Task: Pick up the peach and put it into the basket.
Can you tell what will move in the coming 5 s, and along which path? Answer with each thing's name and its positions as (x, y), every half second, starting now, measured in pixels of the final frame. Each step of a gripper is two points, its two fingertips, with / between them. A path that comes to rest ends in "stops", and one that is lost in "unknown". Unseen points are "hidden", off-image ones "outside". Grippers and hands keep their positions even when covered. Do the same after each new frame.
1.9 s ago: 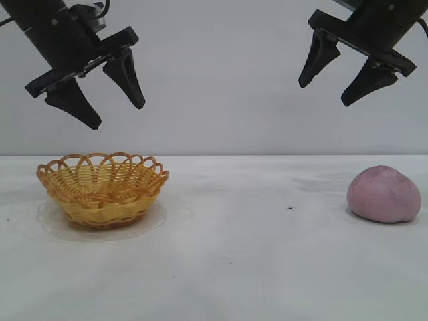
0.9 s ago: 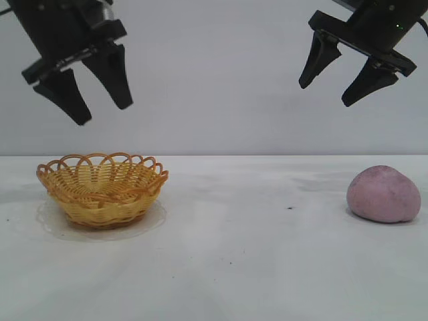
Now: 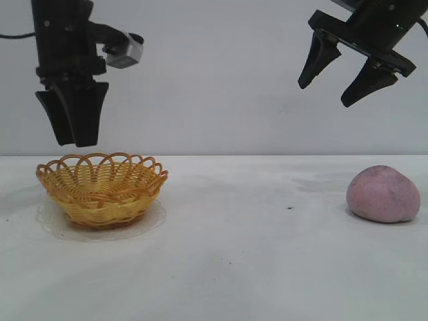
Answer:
yellow wicker basket: (102, 190) (102, 190) (130, 179) (184, 131) (200, 156) (221, 172) (224, 185) stops
left gripper: (66, 144)/(86, 145) (77, 176)/(86, 175) (90, 165)/(96, 161) (123, 130)/(131, 119) (129, 163)/(137, 150) (149, 185)/(156, 169) (151, 188)/(169, 171) (130, 201)/(195, 155) (89, 152)/(151, 133) (47, 113)/(96, 115) outside

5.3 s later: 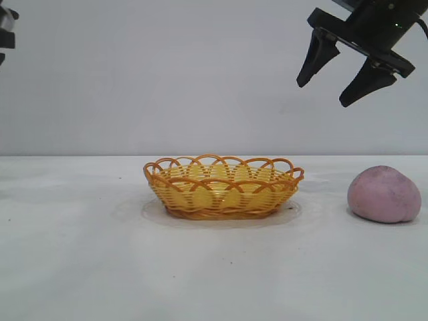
pink peach: (383, 195) (383, 195) (383, 195) (383, 195) (383, 195) (383, 195) (383, 195) (383, 195) (384, 197) (364, 156) (341, 107)
right gripper: (300, 86)/(343, 105) (299, 86)/(343, 105) (300, 87)/(343, 106) (300, 88)/(343, 107) (303, 87)/(346, 105) (328, 67)/(367, 82) (348, 91)/(384, 100) (364, 126)/(398, 129) (369, 175)/(400, 173) (354, 144)/(379, 138) (337, 95)/(353, 86)

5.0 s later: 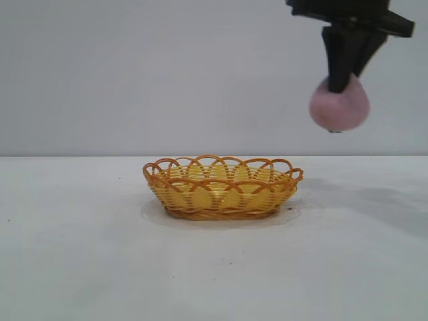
pink peach: (339, 103) (264, 134) (235, 166) (231, 179) stops
right gripper: (336, 92)/(351, 82) (263, 121)/(278, 112) (231, 154)/(247, 146) (221, 156)/(246, 155) (216, 127)/(263, 129) (262, 110)/(310, 109) (348, 107)/(391, 105) (412, 107)/(427, 107) outside outside outside

